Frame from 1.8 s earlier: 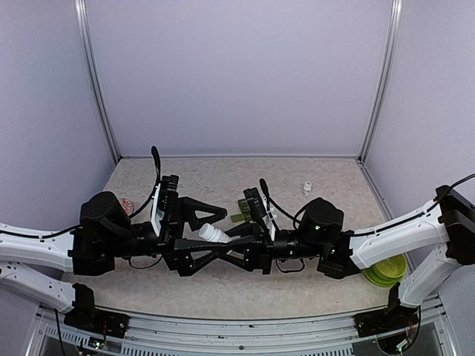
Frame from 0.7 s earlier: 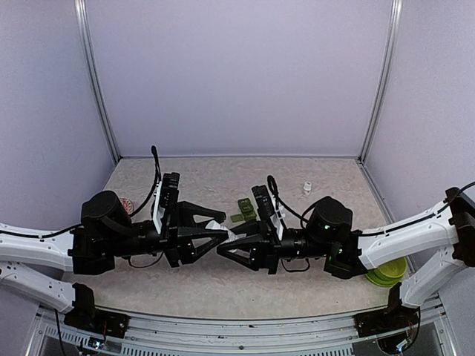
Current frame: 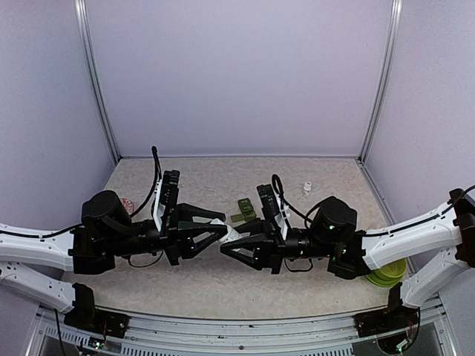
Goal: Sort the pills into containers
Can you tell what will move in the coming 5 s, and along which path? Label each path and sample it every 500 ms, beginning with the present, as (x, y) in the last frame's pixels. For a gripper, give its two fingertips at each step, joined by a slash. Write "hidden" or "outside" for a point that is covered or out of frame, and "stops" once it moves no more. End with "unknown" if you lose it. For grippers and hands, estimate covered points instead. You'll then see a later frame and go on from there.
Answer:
white pill bottle: (229, 234) (229, 231) (231, 227) (257, 223) (267, 223) (276, 223) (279, 222) (281, 217) (277, 216) (271, 212) (267, 212)
white bottle cap: (217, 225) (214, 218) (209, 214) (194, 219) hidden hidden hidden hidden (203, 260) stops
robot's left gripper: (225, 218)/(226, 228) (222, 214)/(225, 220) (214, 204)/(219, 207) (195, 217)/(202, 219) (189, 242)/(196, 245) (198, 252)/(205, 255) (200, 253)/(212, 257) (191, 230)/(218, 237) (177, 217)/(204, 225) (181, 224)/(206, 240) (179, 225)/(202, 241)
robot's right gripper: (222, 246)/(221, 237) (220, 243)/(222, 233) (222, 238)/(226, 228) (250, 233)/(255, 222) (266, 230)/(271, 220) (267, 232)/(273, 222) (270, 231)/(276, 221) (274, 223)/(279, 215) (270, 224)/(276, 217) (264, 218)/(270, 212) (263, 215)/(269, 210)

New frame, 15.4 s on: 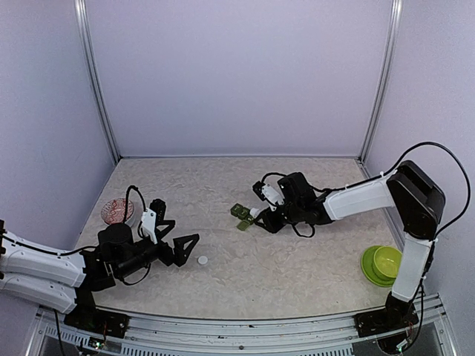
white pill bottle: (259, 215) (265, 206) (271, 197) (279, 189) (300, 185) (331, 193) (343, 203) (341, 206) (339, 207) (338, 209) (333, 212)
robot's left gripper: (175, 222)/(198, 236) (175, 222)/(198, 236) (175, 223)/(198, 236) (175, 224)/(199, 238) (184, 227)/(207, 242) (189, 241)/(211, 255) (197, 251)/(213, 262) (200, 256)/(211, 263) (204, 257)/(212, 262) stops
robot's right gripper: (256, 221)/(262, 217) (257, 225)/(263, 220) (261, 212)/(266, 207) (273, 191)/(280, 183) (287, 191)/(294, 181) (327, 199)/(333, 189) (332, 209)/(338, 201) (330, 211)/(337, 202) (330, 213)/(335, 204) stops

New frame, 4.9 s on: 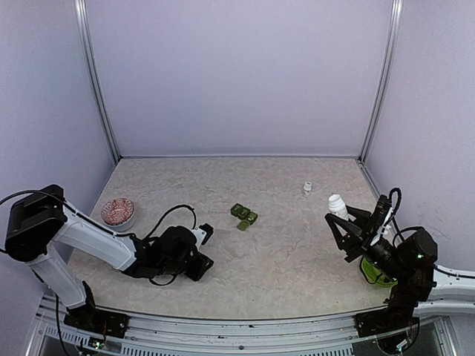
white pill bottle: (338, 209) (322, 218) (303, 227) (276, 234) (252, 240) (248, 239) (243, 239) (240, 238) stops
white bottle cap: hidden hidden (215, 234) (224, 230) (231, 228) (233, 230) (232, 230) (232, 229) (230, 232) (230, 232) (227, 229)
robot's left gripper: (203, 258)/(212, 264) (204, 256)/(211, 260) (213, 229)/(219, 233) (223, 227)/(228, 231) (229, 225)/(233, 229) (230, 227)/(233, 231) (230, 226)/(233, 230) (229, 225)/(233, 227) (230, 229)/(234, 233) (220, 219)/(227, 230) (223, 225)/(232, 236)
robot's right gripper: (328, 215)/(335, 206) (320, 221)/(326, 213) (296, 235)/(300, 225) (264, 244)/(269, 232) (243, 250)/(248, 237) (238, 249)/(243, 236) (233, 248)/(238, 236) (230, 244)/(238, 232) (228, 248)/(235, 236) (230, 248)/(237, 236) (227, 244)/(234, 232)

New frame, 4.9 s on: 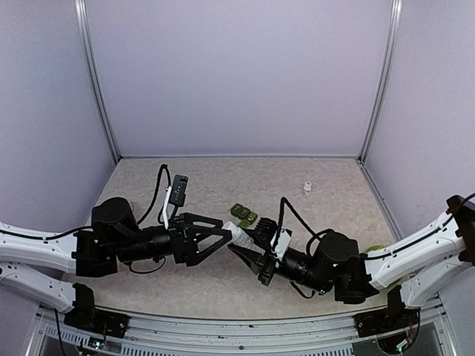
white pill bottle: (240, 237) (235, 240) (222, 245) (232, 238) (228, 239) (220, 242) (214, 244) (230, 236) stops
white bottle cap: (229, 228) (223, 231) (212, 237) (221, 230) (217, 231) (209, 234) (203, 236) (219, 229) stops
robot's left gripper: (223, 224)/(231, 235) (224, 225)/(231, 237) (226, 224)/(232, 236) (219, 221)/(224, 233) (221, 225)/(228, 237) (220, 224)/(229, 237) (218, 225)/(228, 237) (213, 221)/(221, 233) (216, 225)/(224, 235) (214, 225)/(224, 234) (209, 228)/(219, 234)
robot's right gripper: (229, 246)/(236, 234) (224, 247)/(231, 236) (213, 254)/(220, 243) (219, 249)/(226, 237) (230, 240)/(237, 228) (215, 249)/(221, 237) (204, 252)/(210, 240) (223, 245)/(230, 233) (222, 244)/(229, 233) (214, 247)/(221, 236) (219, 246)/(226, 234)

